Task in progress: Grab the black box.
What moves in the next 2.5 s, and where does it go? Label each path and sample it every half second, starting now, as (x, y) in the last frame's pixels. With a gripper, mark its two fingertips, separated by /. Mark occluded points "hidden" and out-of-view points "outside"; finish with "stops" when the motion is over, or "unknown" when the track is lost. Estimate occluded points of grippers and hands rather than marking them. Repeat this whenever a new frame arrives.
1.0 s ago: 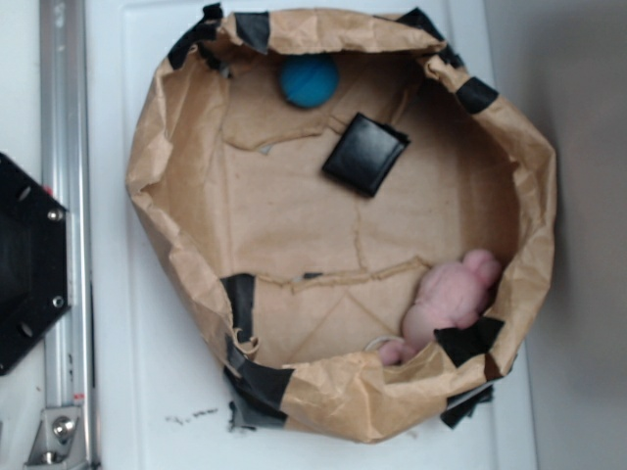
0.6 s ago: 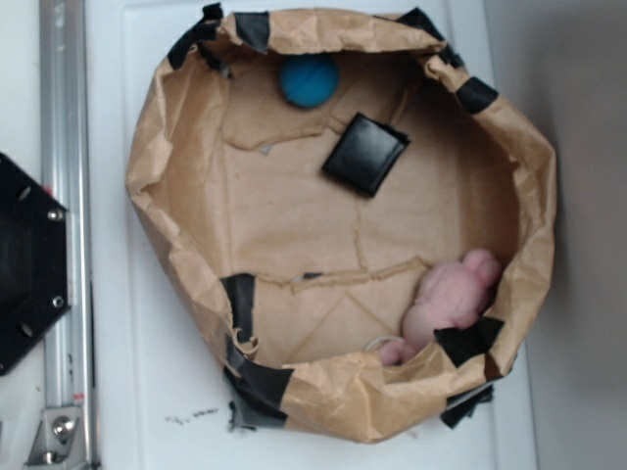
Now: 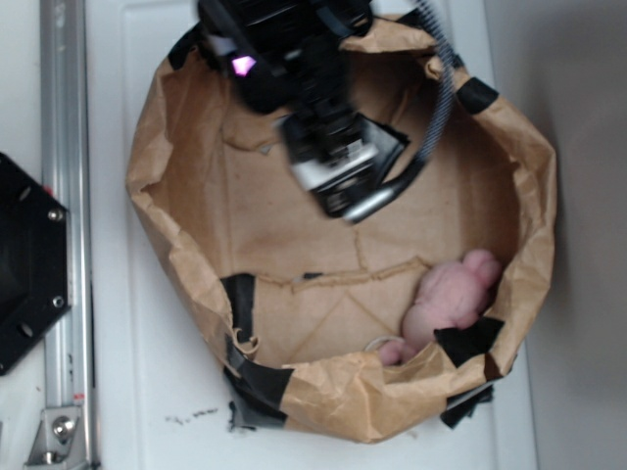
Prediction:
black robot gripper: (338, 73)/(265, 98) (357, 91)/(284, 115) (376, 108)/(303, 133) (394, 124)/(320, 148) (404, 135)/(331, 154) (414, 145)/(341, 160)

